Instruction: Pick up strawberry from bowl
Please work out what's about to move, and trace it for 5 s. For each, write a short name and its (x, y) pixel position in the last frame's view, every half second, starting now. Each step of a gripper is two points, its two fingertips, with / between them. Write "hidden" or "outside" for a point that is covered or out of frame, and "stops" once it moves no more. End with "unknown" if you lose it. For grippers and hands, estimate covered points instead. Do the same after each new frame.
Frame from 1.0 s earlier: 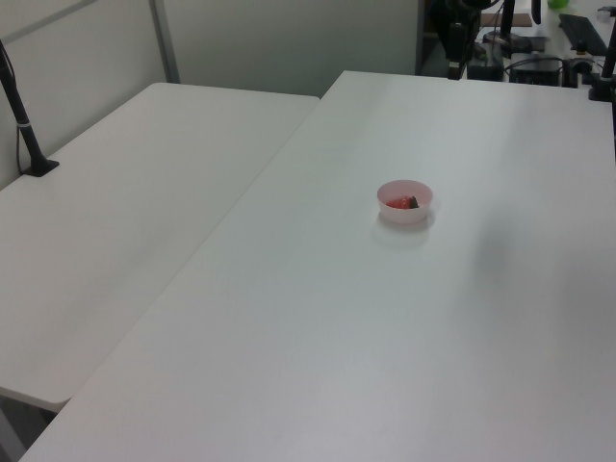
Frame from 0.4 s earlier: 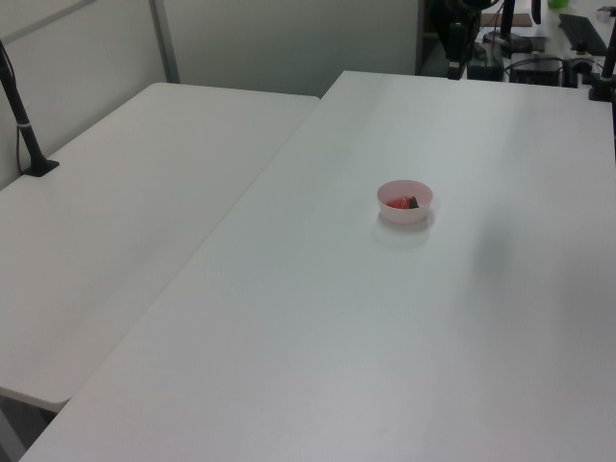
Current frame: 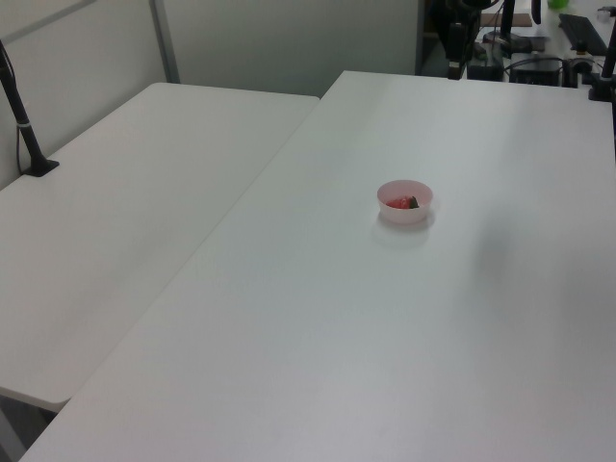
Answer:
red strawberry: (402, 204) (402, 204) (402, 204) (402, 204) (402, 204) (402, 204) (401, 204) (399, 202) (394, 184) (431, 164) (479, 165)
gripper: (466, 61)/(455, 79) (466, 63)/(455, 81) (459, 75)/(456, 94) (445, 115)/(433, 136) (427, 174)/(410, 190) (421, 189)/(403, 204) (409, 199)/(393, 211) (405, 202)/(395, 210) (400, 182)/(389, 190) (433, 160)/(426, 170) (481, 161)/(479, 171)

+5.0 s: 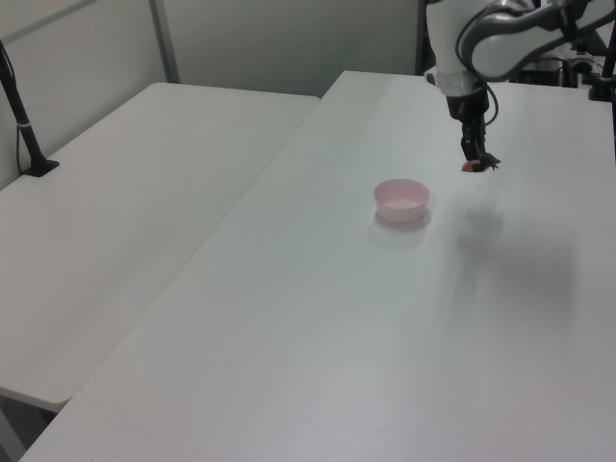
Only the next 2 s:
red strawberry: (479, 165) (478, 180) (478, 190) stops
gripper: (482, 161)/(480, 171) (477, 179)/(475, 189) (472, 157)/(464, 179) (476, 69)/(460, 87) (463, 60)/(447, 75)

